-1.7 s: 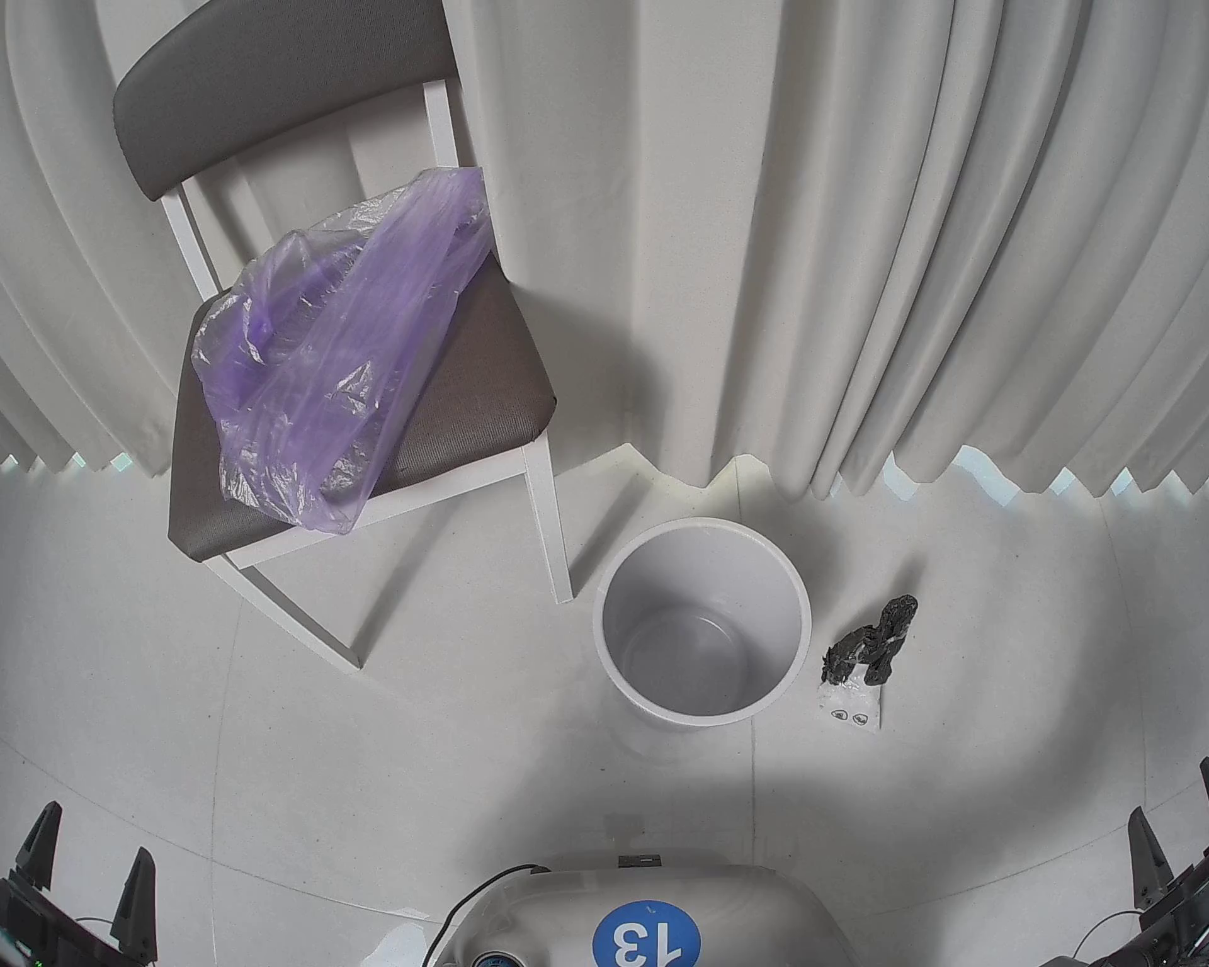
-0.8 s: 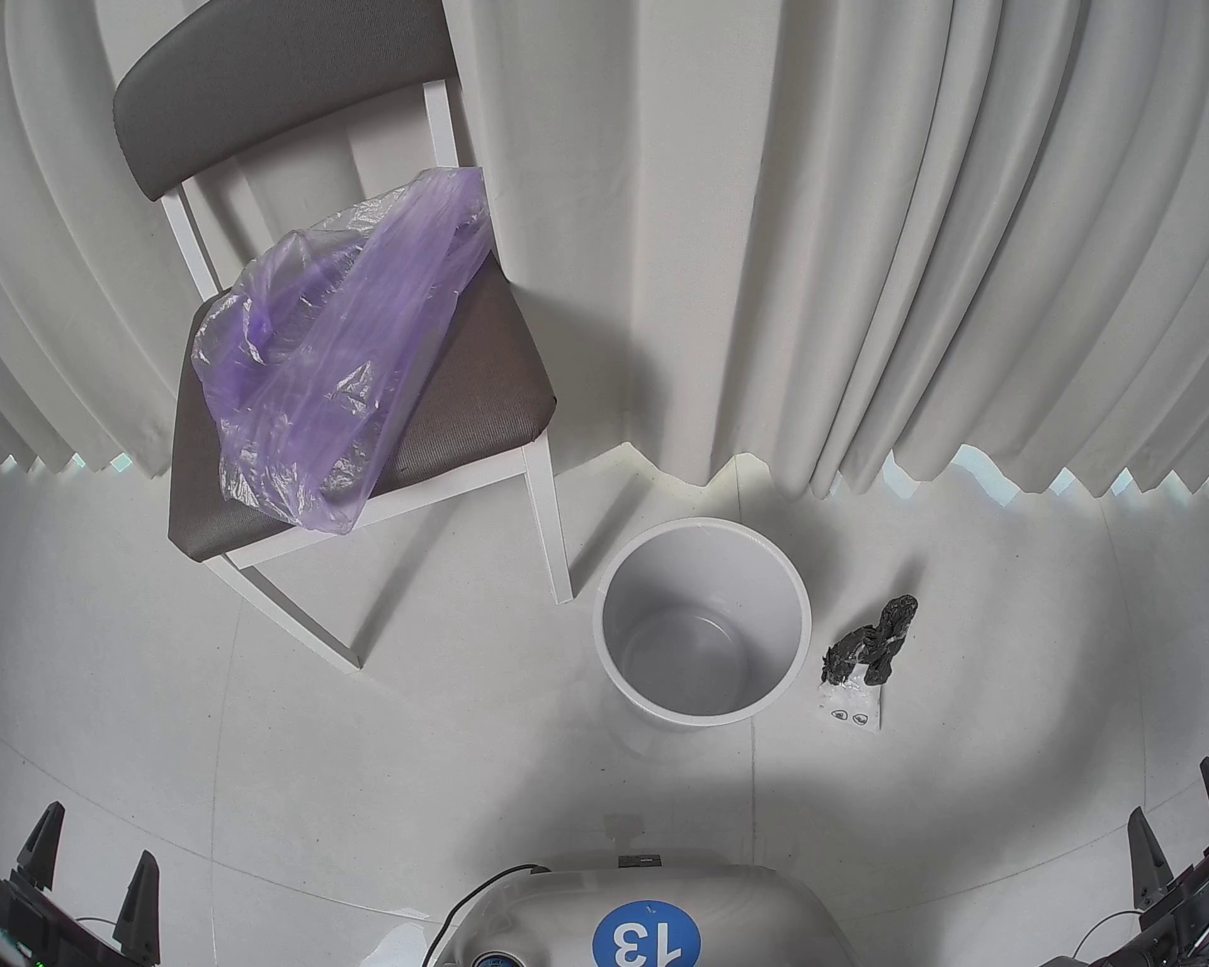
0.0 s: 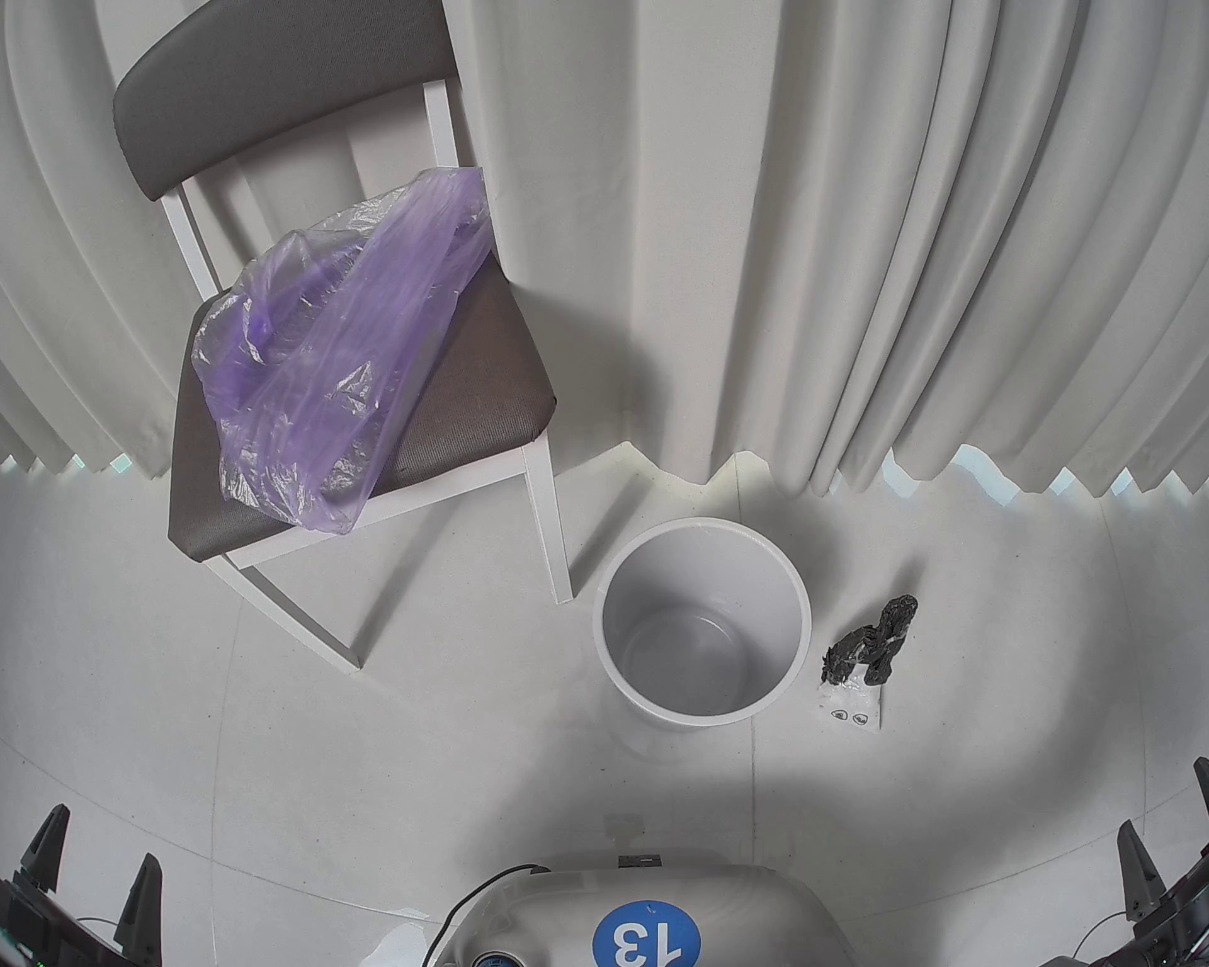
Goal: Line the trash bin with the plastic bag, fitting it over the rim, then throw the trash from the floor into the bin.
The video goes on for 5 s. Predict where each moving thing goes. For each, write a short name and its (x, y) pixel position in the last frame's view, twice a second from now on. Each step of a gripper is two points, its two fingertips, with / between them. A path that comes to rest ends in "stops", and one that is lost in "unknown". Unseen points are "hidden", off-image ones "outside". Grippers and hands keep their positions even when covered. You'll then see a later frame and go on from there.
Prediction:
robot's left gripper: (73, 813)/(160, 864) (75, 813)/(166, 869) (75, 813)/(165, 869) outside/(45, 816) outside/(28, 623) (55, 470)/(145, 519) (212, 399)/(322, 450) (249, 395)/(353, 461) (258, 413)/(358, 482) (261, 408)/(349, 490) (287, 413)/(362, 508)
robot's right gripper: (1127, 825)/(1197, 766) (1124, 829)/(1196, 764) (1160, 799)/(1207, 754) (1204, 754)/outside outside outside (1196, 537)/outside (1170, 568)/outside (1167, 573)/outside (1163, 578)/outside (1160, 583)/outside

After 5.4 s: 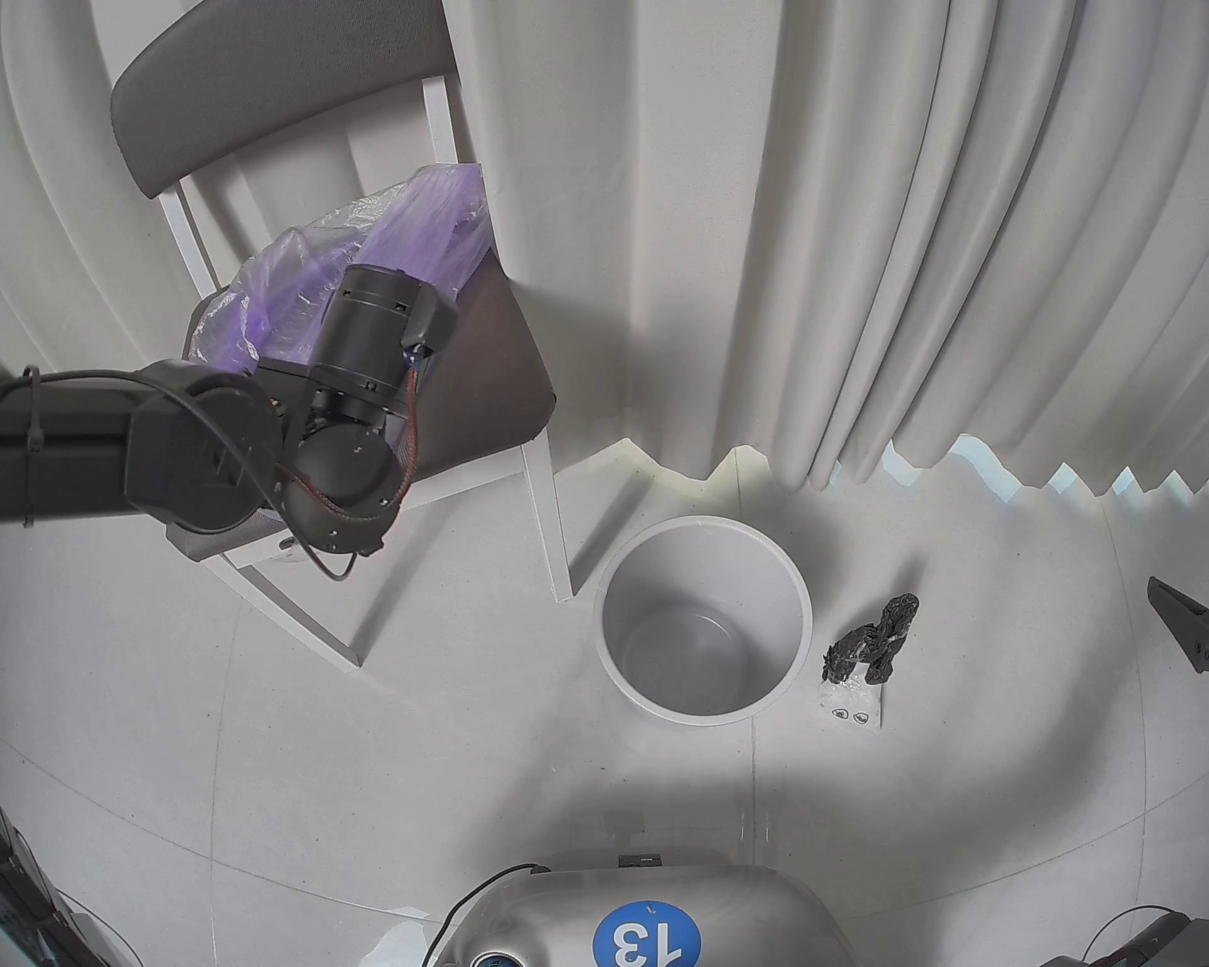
purple plastic bag: (336, 348) (336, 348) (336, 348) (339, 343) (343, 338) (339, 329) (312, 319) (304, 307) (314, 293) (359, 283) (428, 277)
robot's left gripper: (239, 400)/(319, 490) (230, 399)/(310, 484) (251, 411)/(317, 481) (291, 450)/(295, 454) (305, 437)/(310, 441) (293, 352)/(299, 355) (250, 287)/(256, 290) (243, 210)/(251, 212) (321, 79)/(330, 80) (393, 30)/(404, 32) outside
robot's right gripper: (1156, 588)/outside (1152, 593)/outside (1150, 597)/outside (1148, 600)/outside (1177, 488)/outside (1102, 518)/(1160, 484) (1062, 582)/(1127, 533) (1053, 574)/(1121, 496) (958, 682)/(1024, 583) (961, 575)/(1016, 526) (924, 493)/(982, 489)

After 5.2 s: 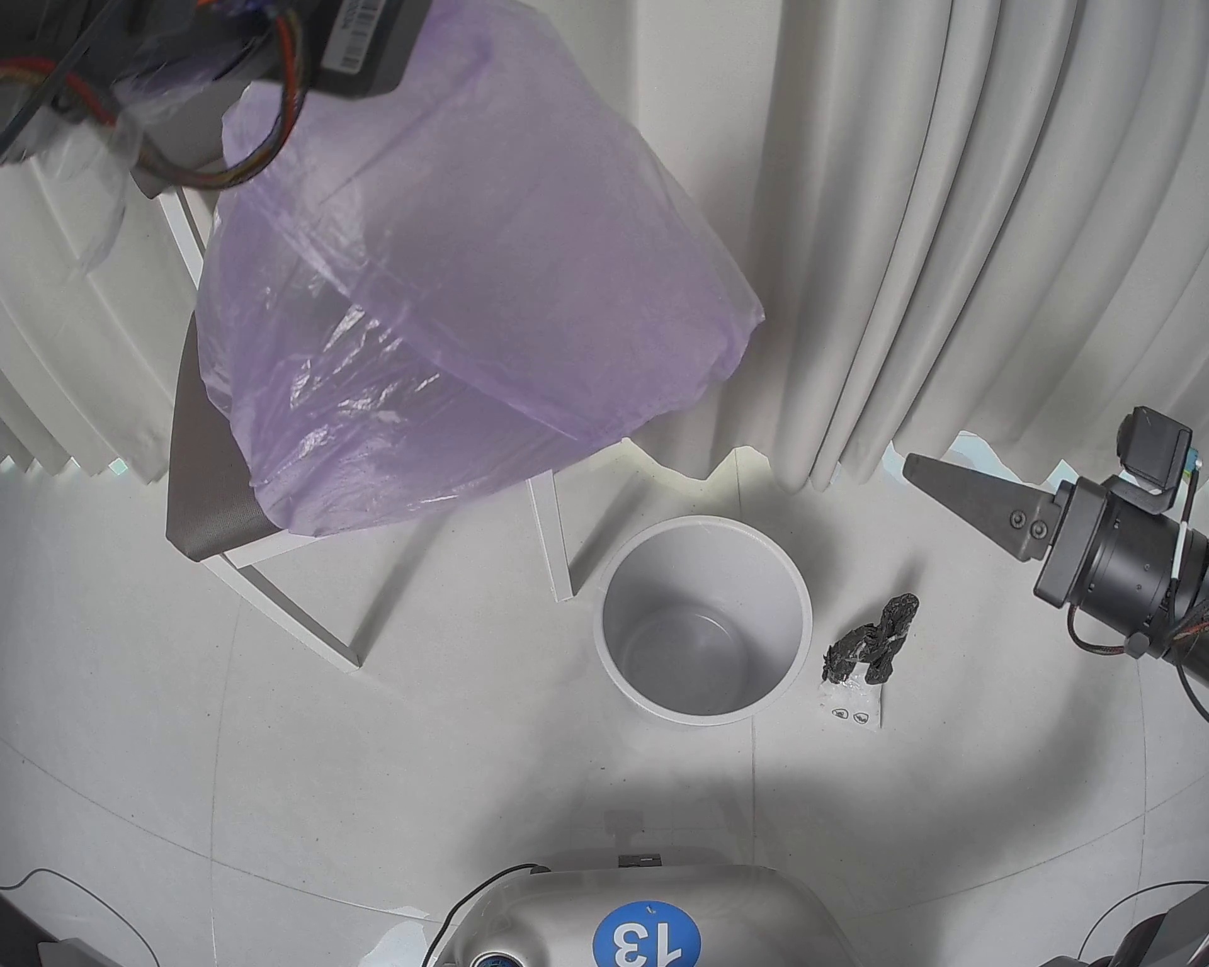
purple plastic bag: (455, 274) (504, 268) (552, 262) (595, 261) (613, 284) (631, 289) (649, 281) (677, 281) (703, 285) (697, 287) (690, 288)
robot's left gripper: outside outside outside outside/(651, 2) outside outside outside outside outside outside outside
robot's right gripper: (913, 463)/(967, 484) (881, 399)/(926, 472) (843, 435)/(896, 499) (898, 406)/(932, 479) (894, 434)/(932, 500) (849, 496)/(892, 553) (819, 475)/(855, 541) (837, 431)/(851, 499) (857, 466)/(870, 529) (870, 458)/(886, 522) (873, 460)/(890, 521)

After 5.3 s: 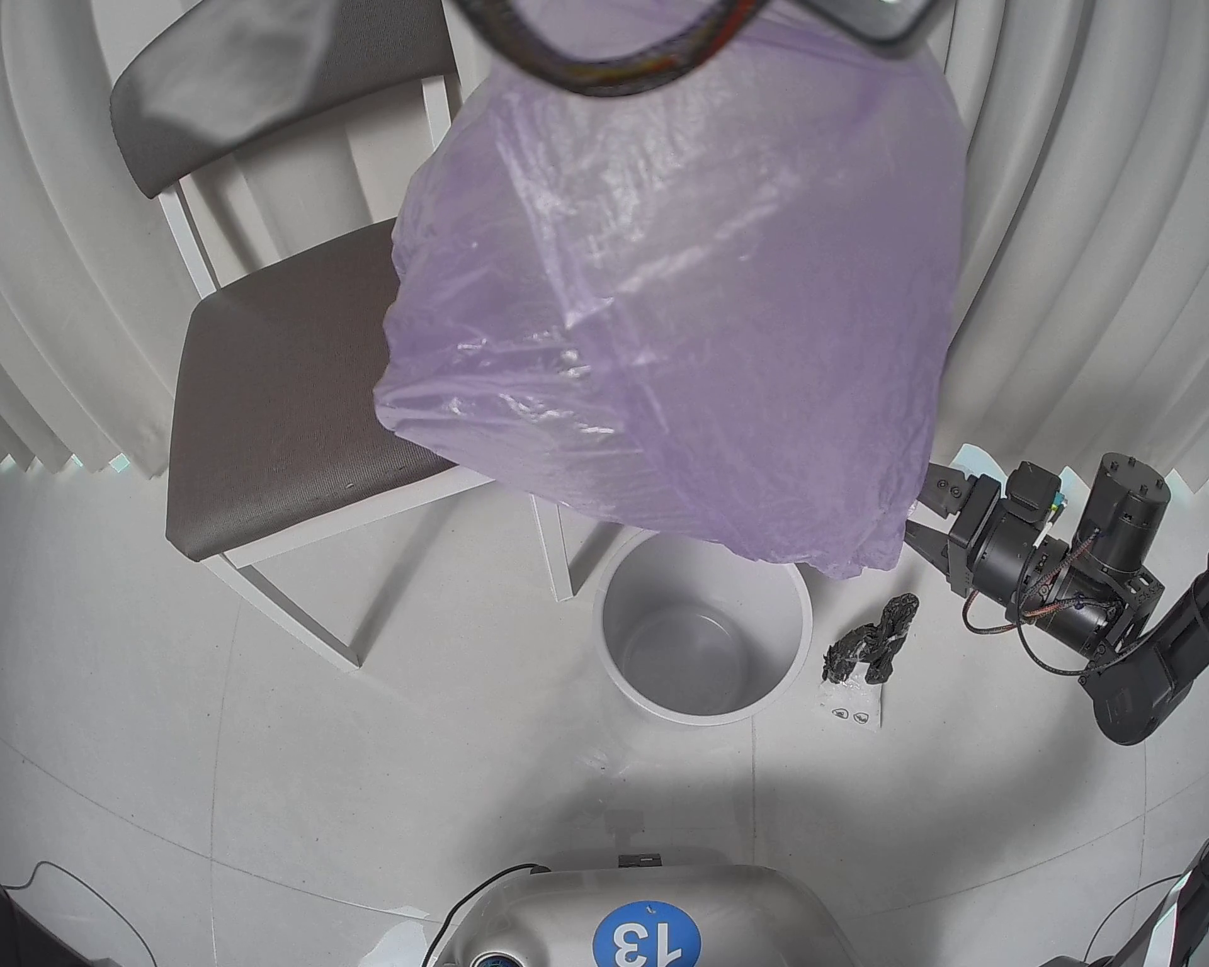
purple plastic bag: (686, 289) (688, 291) (682, 300) (633, 397) (644, 480) (655, 563) (716, 586) (777, 618) (784, 627) (765, 594) (748, 590)
robot's left gripper: outside outside outside (567, 159)/(576, 171) (492, 285)/(497, 295) (511, 374)/(517, 380) (577, 420)/(584, 423) (615, 543)/(621, 544) (604, 536)/(609, 536) (579, 515)/(584, 515) (568, 514)/(573, 514)
robot's right gripper: (872, 464)/(887, 523) (872, 508)/(873, 510) (878, 518)/(879, 520) (884, 581)/(885, 582) (882, 638)/(884, 638) (905, 645)/(906, 644) (936, 614)/(938, 613) (956, 591)/(958, 591) (933, 592)/(935, 591) (921, 540)/(923, 541) (882, 546)/(885, 547)

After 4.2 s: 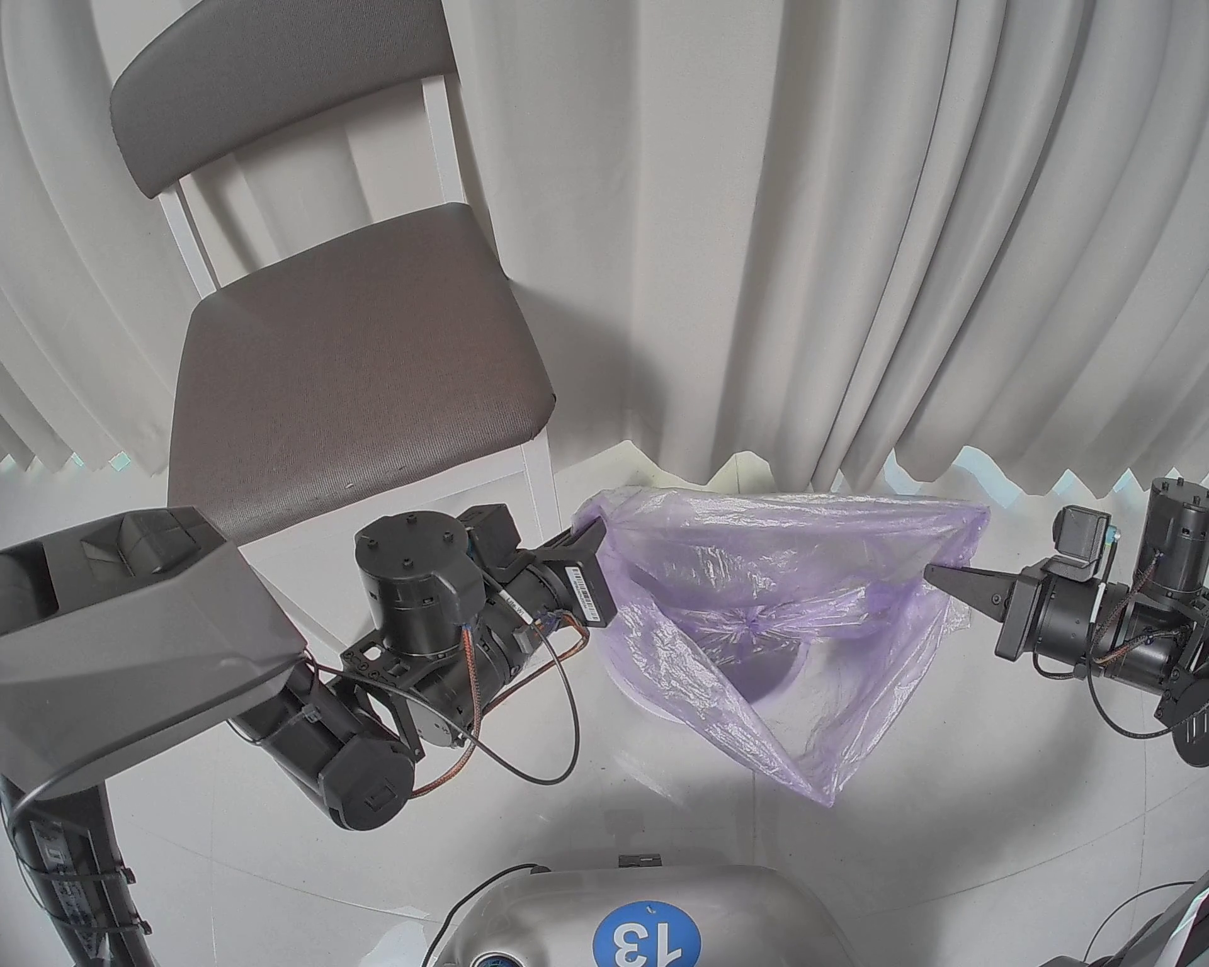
purple plastic bag: (774, 621) (759, 576) (741, 599) (742, 642) (746, 653) (737, 666) (729, 678) (723, 681) (722, 666) (738, 648) (742, 659)
robot's left gripper: (597, 529)/(602, 529) (572, 511)/(577, 511) (575, 525)/(580, 524) (600, 576)/(605, 577) (577, 582)/(582, 584) (563, 617)/(568, 618) (553, 651)/(558, 653) (542, 651)/(547, 653) (545, 620)/(550, 621) (568, 581)/(573, 581) (577, 590)/(581, 590)
robot's right gripper: (928, 576)/(930, 575) (908, 517)/(911, 517) (875, 563)/(877, 564) (870, 623)/(873, 622) (872, 640)/(875, 639) (873, 652)/(876, 651) (883, 689)/(886, 688) (884, 706)/(888, 704) (879, 655)/(882, 654) (900, 629)/(903, 628) (912, 675)/(915, 674)

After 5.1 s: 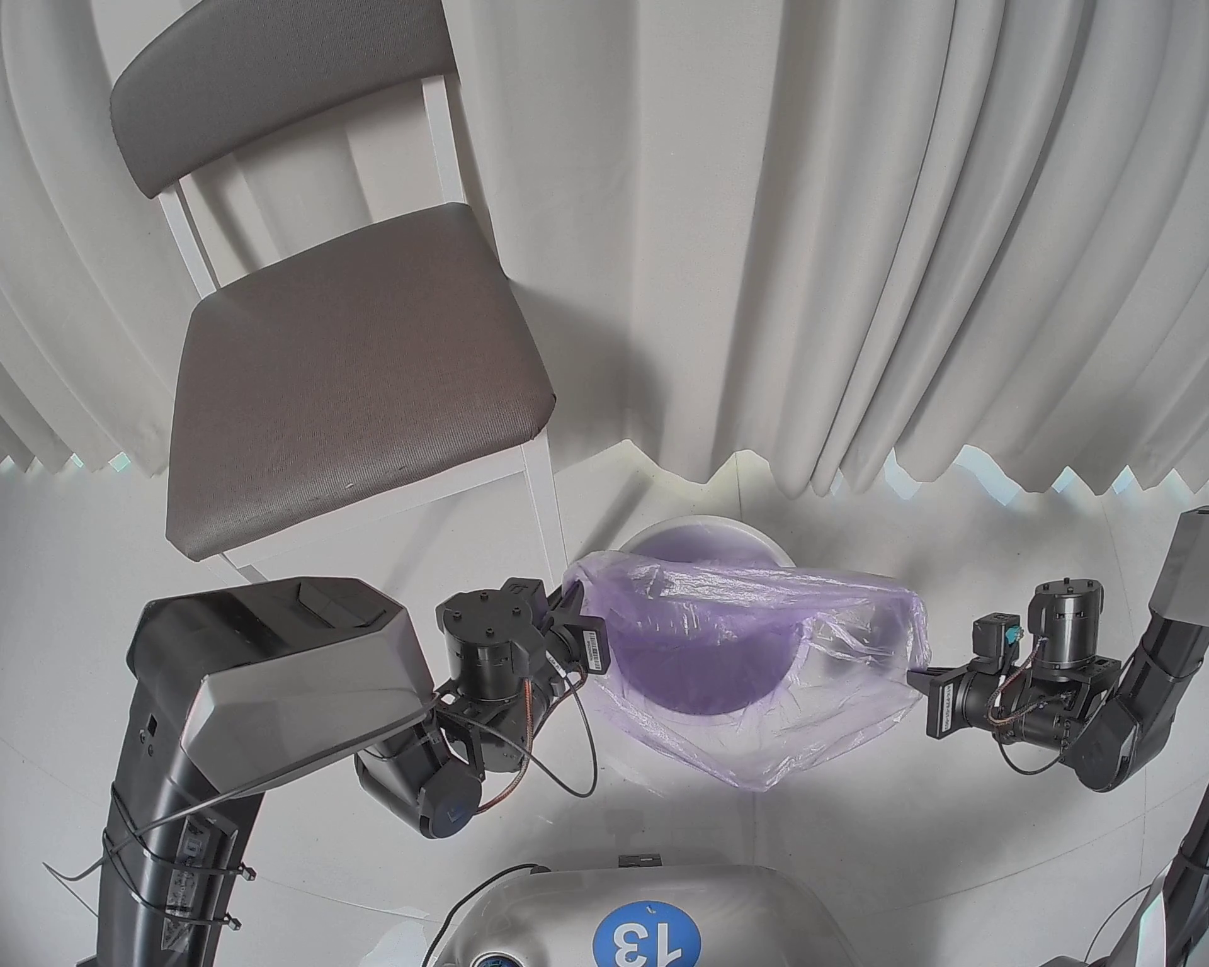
purple plastic bag: (742, 663) (727, 646) (695, 653) (674, 655) (657, 644) (671, 642) (689, 642) (708, 642) (720, 638) (716, 648) (710, 644)
robot's left gripper: (577, 592)/(582, 593) (552, 573)/(556, 574) (538, 570)/(543, 570) (565, 593)/(570, 594) (568, 595)/(573, 596) (582, 584)/(587, 585) (599, 581)/(604, 582) (590, 589)/(595, 590) (577, 589)/(582, 589) (570, 598)/(574, 599) (564, 594)/(568, 595)
robot's right gripper: (907, 680)/(910, 678) (874, 649)/(877, 648) (795, 664)/(799, 663) (721, 636)/(724, 635) (687, 598)/(690, 597) (721, 604)/(724, 603) (768, 587)/(771, 586) (836, 605)/(839, 604) (867, 607)/(870, 606) (870, 646)/(873, 645) (848, 671)/(851, 669)

